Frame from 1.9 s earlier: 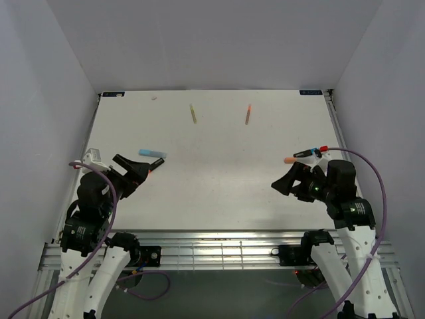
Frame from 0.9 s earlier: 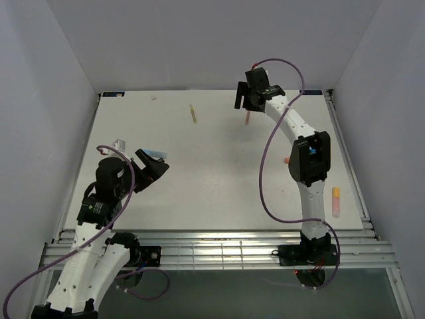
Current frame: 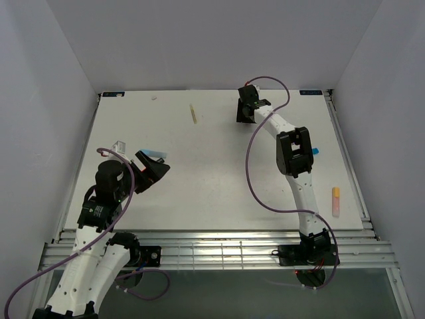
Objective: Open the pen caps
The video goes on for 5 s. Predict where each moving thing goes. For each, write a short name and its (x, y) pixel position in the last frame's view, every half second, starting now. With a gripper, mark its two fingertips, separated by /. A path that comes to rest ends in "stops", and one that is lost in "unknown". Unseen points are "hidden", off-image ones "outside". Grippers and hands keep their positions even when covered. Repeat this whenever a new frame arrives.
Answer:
thin orange pen body: hidden hidden (237, 129) (231, 175) (226, 189) (223, 188) (220, 187) (219, 186) (217, 176) (224, 176) (234, 181)
small orange pen cap: hidden hidden (235, 121) (225, 164) (220, 178) (217, 178) (215, 177) (214, 176) (212, 167) (205, 166) (198, 169)
robot's left gripper: (154, 176)/(168, 166) (154, 178)/(169, 168) (167, 175)/(179, 166) (199, 182)/(208, 175) (209, 183)/(218, 176) (214, 179)/(220, 173) (219, 177)/(220, 176) (218, 177)/(219, 176) (214, 163)/(216, 162) (204, 140)/(206, 138) (197, 168)/(199, 167)
robot's right gripper: (242, 121)/(251, 121) (248, 119)/(248, 119) (239, 135)/(240, 135) (235, 196)/(235, 196) (229, 196)/(229, 196) (226, 194)/(226, 194) (224, 195)/(224, 195) (217, 189)/(218, 189) (216, 176)/(217, 176) (218, 211)/(218, 210) (231, 183)/(232, 183)

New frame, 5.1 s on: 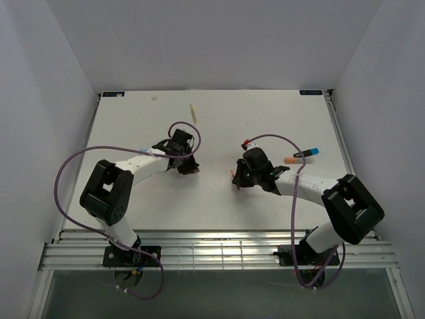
thin orange pen body: (235, 180) (231, 172) (227, 165) stops
small orange pen cap: (196, 170) (200, 170) (204, 169) stops
robot's left gripper: (196, 171)/(198, 170) (202, 170)/(204, 169) (202, 170)/(207, 168) (201, 170)/(209, 167) (198, 169)/(207, 166) (175, 128)/(185, 124) (184, 120)/(190, 117) (189, 117)/(196, 113) (188, 117)/(195, 114) (190, 117)/(196, 115) (191, 117)/(193, 116)
robot's right gripper: (234, 181)/(235, 181) (228, 168)/(230, 168) (223, 162)/(228, 162) (222, 161)/(228, 161) (221, 161)/(229, 161) (221, 157)/(236, 157) (221, 155)/(238, 153) (224, 155)/(241, 153) (227, 154)/(243, 152) stops

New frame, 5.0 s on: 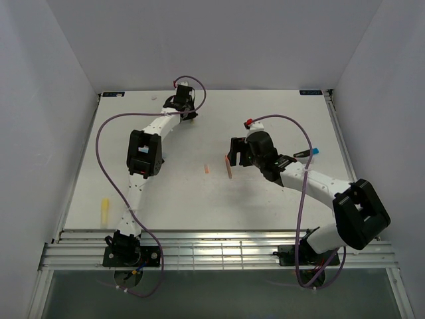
thin yellow pen body: (192, 114) (188, 122) (204, 159) (207, 165) (208, 165) (209, 168) (210, 168) (211, 172) (210, 177) stops
small yellow pen cap: hidden hidden (209, 154) (211, 154) (212, 154) (212, 156) (214, 156) (212, 159) (210, 164) (208, 166) (207, 166)
robot's left gripper: (191, 117)/(193, 116) (188, 124)/(189, 124) (204, 164)/(206, 164) (206, 166)/(207, 166) (208, 167)/(209, 167) (208, 170)/(209, 170) (210, 170)/(211, 170) (203, 169)/(211, 168) (205, 167)/(210, 166) (208, 167)/(211, 166) (209, 167)/(210, 166)
robot's right gripper: (229, 155)/(246, 153) (223, 162)/(238, 160) (218, 172)/(226, 172) (215, 168)/(218, 170) (213, 167)/(215, 168) (212, 164)/(213, 165) (207, 162)/(208, 163) (206, 167)/(206, 167) (205, 174)/(205, 174) (203, 177)/(204, 177) (202, 178)/(204, 177)

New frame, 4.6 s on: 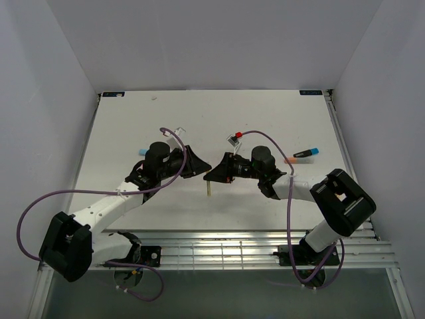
thin yellow pen body: (209, 180) (209, 178) (209, 176) (209, 176) (217, 179) (234, 171) (242, 167) (241, 165) (237, 165) (234, 165) (233, 166)
small yellow pen cap: (208, 167) (207, 166) (205, 165) (202, 163) (189, 148) (195, 164) (197, 170) (199, 168) stops
robot's left gripper: (209, 167)/(211, 166) (208, 165)/(210, 165) (206, 163)/(208, 162) (201, 162)/(203, 161) (185, 144)/(186, 143) (194, 171)/(195, 170) (197, 170)/(199, 169) (198, 168)/(200, 167) (200, 168)/(202, 167) (199, 168)/(203, 167) (197, 170)/(204, 168)
robot's right gripper: (203, 177)/(204, 177) (202, 179)/(204, 178) (203, 183)/(204, 183) (206, 180)/(207, 179) (212, 191)/(213, 191) (232, 171)/(233, 171) (241, 173)/(242, 173) (241, 171)/(242, 171) (235, 168)/(237, 167) (232, 165)/(236, 165) (231, 165)/(236, 165)

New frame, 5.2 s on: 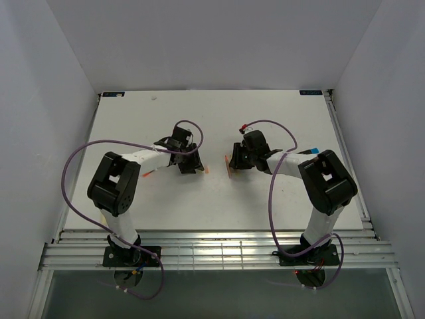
light blue highlighter body: hidden hidden (154, 154) (154, 154) (154, 148) (152, 130) (172, 138) (205, 176) (214, 184) stops
light blue highlighter cap: hidden hidden (143, 152) (143, 153) (144, 154) hidden hidden (207, 167) hidden hidden hidden
robot's left gripper: (195, 171)/(203, 169) (181, 168)/(191, 164) (150, 143)/(159, 137) (143, 155)/(150, 147) (144, 157)/(150, 150) (142, 147)/(146, 143) (160, 125)/(164, 121) (204, 170)/(209, 169) (211, 177)/(217, 175) stops
robot's right gripper: (230, 165)/(235, 165) (236, 164)/(244, 164) (245, 158)/(255, 156) (248, 168)/(258, 166) (248, 169)/(258, 167) (248, 170)/(258, 168) (240, 175)/(249, 172) (216, 189)/(223, 184) (212, 185)/(217, 182) (211, 187)/(213, 186) (209, 187)/(210, 187)

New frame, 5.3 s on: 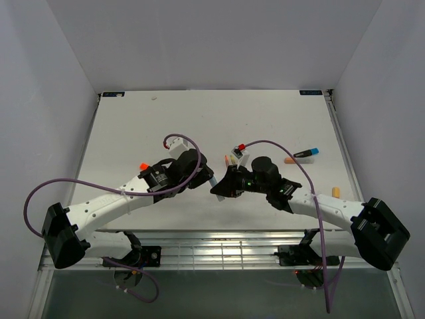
light blue highlighter body: (216, 187) (216, 187) (216, 186) (217, 185) (219, 199) (236, 198) (240, 198) (237, 199) (236, 198) (233, 199) (232, 200)
light blue highlighter cap: hidden hidden hidden hidden (198, 152) (201, 177) (212, 199) (210, 203) stops
robot's left gripper: (204, 176)/(212, 171) (204, 174)/(213, 169) (208, 173)/(213, 171) (208, 169)/(213, 167) (193, 147)/(198, 144) (197, 172)/(203, 170) (210, 196)/(216, 195) (207, 201)/(212, 200) (207, 202)/(213, 202) (208, 203)/(216, 202) (207, 203)/(218, 201)
robot's right gripper: (211, 190)/(212, 189) (211, 190)/(212, 189) (211, 190)/(212, 189) (211, 188)/(213, 187) (215, 205)/(217, 204) (232, 201)/(234, 200) (239, 202)/(241, 202) (237, 202)/(239, 202) (234, 200)/(236, 200) stops

